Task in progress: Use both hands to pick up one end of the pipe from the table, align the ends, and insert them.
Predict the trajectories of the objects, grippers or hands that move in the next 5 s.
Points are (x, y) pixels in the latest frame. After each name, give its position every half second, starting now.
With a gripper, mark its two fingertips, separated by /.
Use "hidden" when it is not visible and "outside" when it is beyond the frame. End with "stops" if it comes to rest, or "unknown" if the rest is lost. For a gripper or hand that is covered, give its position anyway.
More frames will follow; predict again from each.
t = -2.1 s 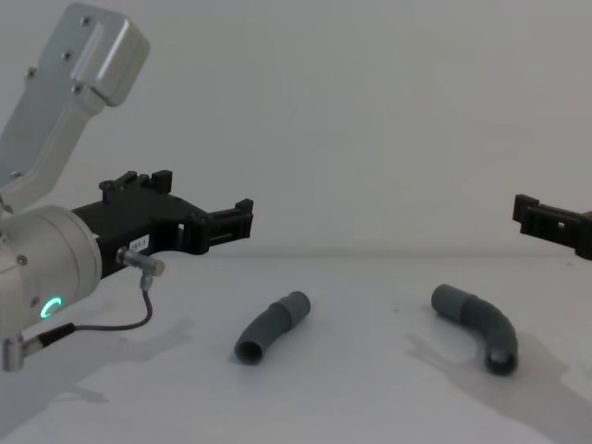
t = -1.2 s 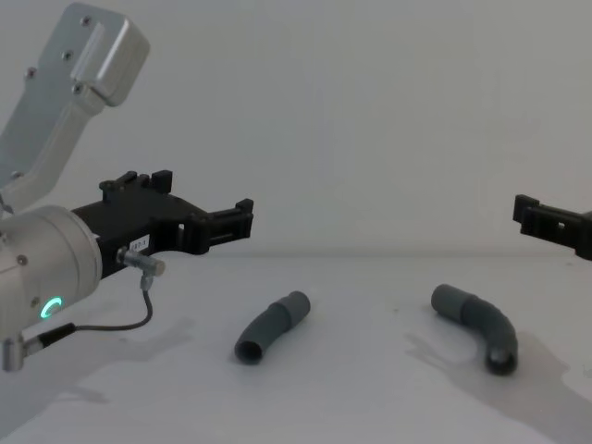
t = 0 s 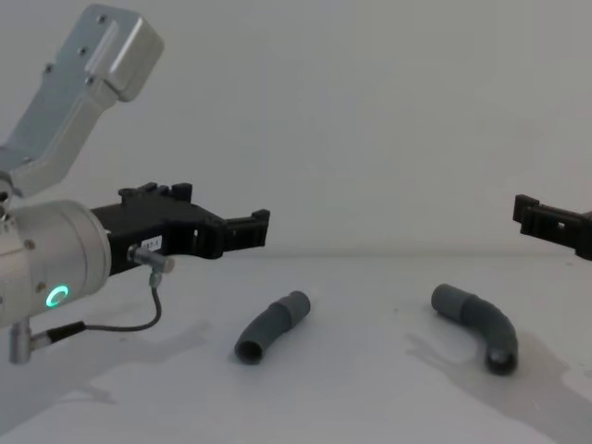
left gripper: (263, 228)/(184, 198) (291, 252)/(220, 226) (302, 290)/(237, 264) (309, 313)/(248, 287) (316, 323)/(256, 297) (322, 328)/(264, 302) (314, 324)/(277, 307) (307, 321)/(290, 312) stops
right gripper: (520, 210)/(590, 197) (520, 210)/(590, 197) (520, 210)/(590, 197) (520, 210)/(590, 197) (520, 210)/(590, 197) (520, 210)/(590, 197) (520, 210)/(590, 197) (515, 214)/(590, 201) (501, 229)/(583, 215) (481, 249)/(559, 234) (461, 268)/(535, 253)

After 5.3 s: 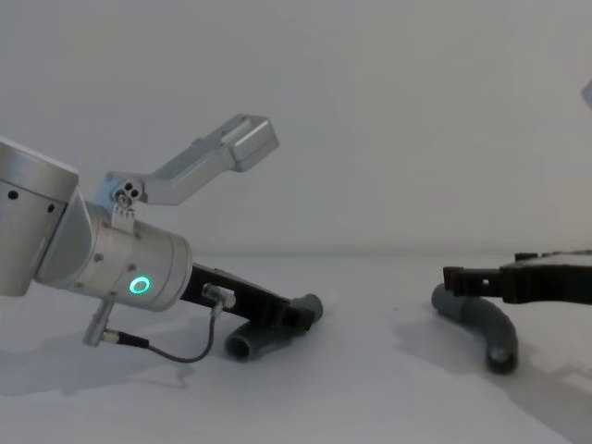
gray hose with white connector: (277, 326) (277, 326) (277, 326) (277, 326) (277, 326) (277, 326) (277, 326) (276, 319) (272, 285) (257, 244) (241, 221)
gray hose with socket end: (482, 321) (482, 321) (482, 321) (482, 321) (482, 321) (482, 321) (480, 321) (477, 314) (471, 270) (457, 225) (447, 217)
left gripper: (308, 321)/(291, 312) (308, 321)/(291, 312) (308, 321)/(291, 312) (308, 321)/(291, 312) (308, 321)/(291, 312) (308, 321)/(291, 312) (308, 321)/(291, 312) (308, 315)/(291, 305) (304, 283)/(286, 269) (292, 247)/(273, 228) (274, 227)/(258, 205)
right gripper: (450, 280)/(521, 265) (462, 302)/(533, 284) (463, 305)/(513, 293) (454, 311)/(501, 299) (446, 322)/(494, 306) (445, 326)/(489, 310) (457, 325)/(482, 312) (463, 315)/(478, 305) (457, 274)/(476, 265) (442, 228)/(466, 216) (431, 220)/(460, 206)

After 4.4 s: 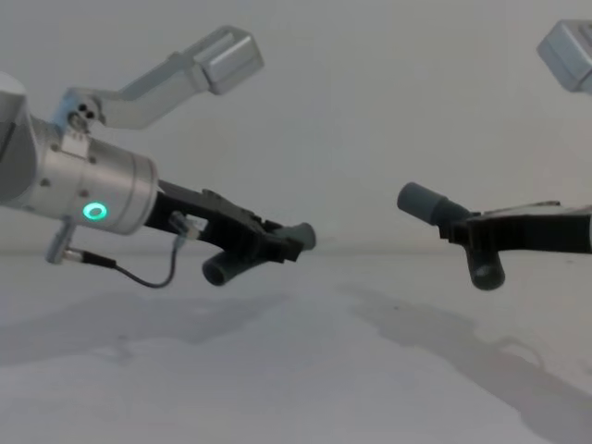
gray hose with white connector: (262, 250) (240, 223) (246, 216) (253, 208) (259, 201) (257, 203) (255, 204) (251, 206) (243, 205) (240, 206) (249, 219)
gray hose with socket end: (459, 228) (448, 216) (446, 225) (444, 234) (442, 243) (439, 240) (436, 238) (434, 236) (436, 239) (438, 240) (438, 234)
left gripper: (297, 252)/(278, 233) (273, 228)/(256, 206) (278, 223)/(266, 198) (284, 217)/(276, 190) (290, 211)/(286, 181) (288, 213)/(284, 183) (287, 214)/(282, 185) (283, 216)/(279, 187) (275, 216)/(271, 186) (273, 217)/(268, 188) (282, 230)/(276, 200)
right gripper: (444, 230)/(468, 218) (432, 218)/(460, 204) (430, 228)/(460, 212) (427, 237)/(460, 219) (425, 246)/(460, 227) (421, 243)/(457, 224) (418, 240)/(454, 222) (417, 239)/(453, 221) (418, 241)/(454, 223) (420, 243)/(456, 225) (420, 235)/(456, 218)

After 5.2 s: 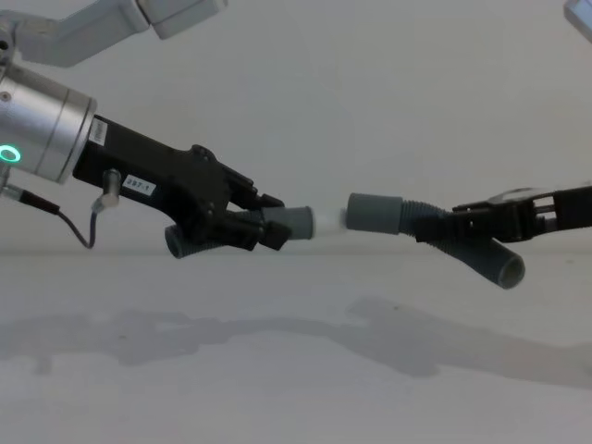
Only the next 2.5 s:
gray hose with white connector: (253, 226) (265, 221) (275, 208) (279, 210) stops
left gripper: (285, 237)/(279, 207) (297, 229)/(291, 201) (307, 217)/(302, 188) (313, 220)/(309, 190) stops

